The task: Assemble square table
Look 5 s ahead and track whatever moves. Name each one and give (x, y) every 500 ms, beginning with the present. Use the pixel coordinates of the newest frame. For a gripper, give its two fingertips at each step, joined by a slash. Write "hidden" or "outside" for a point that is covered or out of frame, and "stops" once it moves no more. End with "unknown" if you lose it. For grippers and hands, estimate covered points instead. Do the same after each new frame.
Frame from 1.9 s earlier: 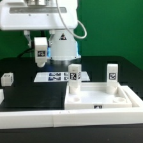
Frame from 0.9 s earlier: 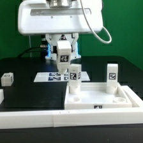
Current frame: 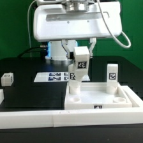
white table leg: (81, 63) (86, 64) (91, 64) (102, 67) (113, 71) (119, 72) (122, 76) (121, 81) (121, 83) (121, 85) (122, 85)
white table leg: (75, 78) (75, 78) (75, 78) (75, 78) (75, 78) (75, 78) (75, 78) (75, 78) (74, 79) (72, 79) (72, 79)
white table leg: (112, 78) (112, 78) (112, 78) (112, 78) (112, 78) (112, 78) (112, 78) (112, 78) (111, 78) (109, 78) (109, 78)
gripper: (73, 59)/(85, 58) (70, 57)/(83, 57) (86, 61)/(98, 60) (97, 65)/(110, 63) (103, 67)/(116, 65) (112, 68)/(124, 66) (115, 72)/(127, 71) (114, 77)/(126, 76) (114, 80)/(125, 79) (114, 82)/(126, 81) (116, 82)/(127, 81)

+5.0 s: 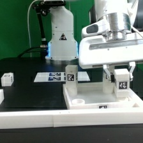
white table leg: (72, 79) (72, 79) (72, 79) (72, 79) (72, 79) (72, 79) (72, 79) (72, 79) (74, 79) stops
white table leg: (109, 78) (109, 78) (109, 78) (109, 78) (109, 78) (109, 78) (109, 78) (109, 78) (111, 78) stops
gripper: (116, 82)/(127, 81) (109, 83)/(134, 81) (106, 80)/(132, 78) (106, 68)/(133, 65) (102, 73)/(129, 70) (107, 74)/(134, 71) (107, 79)/(135, 75) (115, 78)/(127, 76) (115, 78)/(128, 77) (117, 77)/(127, 78) (122, 76)/(128, 79)

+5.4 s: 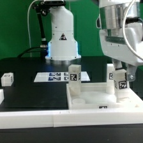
white table leg: (121, 86) (121, 86) (121, 86) (121, 86) (122, 86) (121, 86) (122, 86) (123, 87) stops
gripper: (121, 75)/(130, 79) (114, 76)/(135, 79) (109, 78)/(136, 78) (109, 79)/(136, 77) (114, 79)/(130, 77) (115, 79)/(127, 78) (117, 78)/(128, 79) (119, 78)/(127, 80) (122, 78)/(127, 81) (117, 77)/(132, 82) (112, 79)/(137, 80)

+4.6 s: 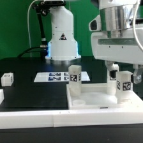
gripper: (116, 78)/(134, 82) (111, 79)/(137, 80) (109, 81)/(137, 79) (115, 81)/(132, 80) (117, 81)/(130, 80) (118, 81)/(129, 81) (125, 81)/(131, 83) (125, 80)/(131, 83) (116, 80)/(138, 83) (113, 81)/(140, 82) (114, 81)/(142, 80)

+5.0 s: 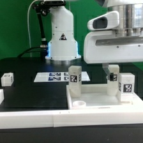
gripper: (114, 81)/(142, 80) (121, 81)/(134, 81) (121, 81)/(133, 81) (124, 80)/(133, 82) (125, 80)/(132, 83) (117, 80)/(140, 84) (114, 82)/(142, 82) (112, 83)/(139, 82) (119, 83)/(131, 82) (119, 82)/(132, 83) (123, 82)/(134, 84)

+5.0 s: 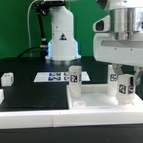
gripper: (123, 82)/(134, 84) (125, 82)/(132, 85) (119, 81)/(140, 86) (116, 84)/outside (113, 84)/(141, 83) (115, 85)/(136, 83) (119, 84)/(131, 84) (119, 84)/(132, 85) (120, 84)/(129, 86) (120, 84)/(128, 86) (115, 84)/(139, 87)

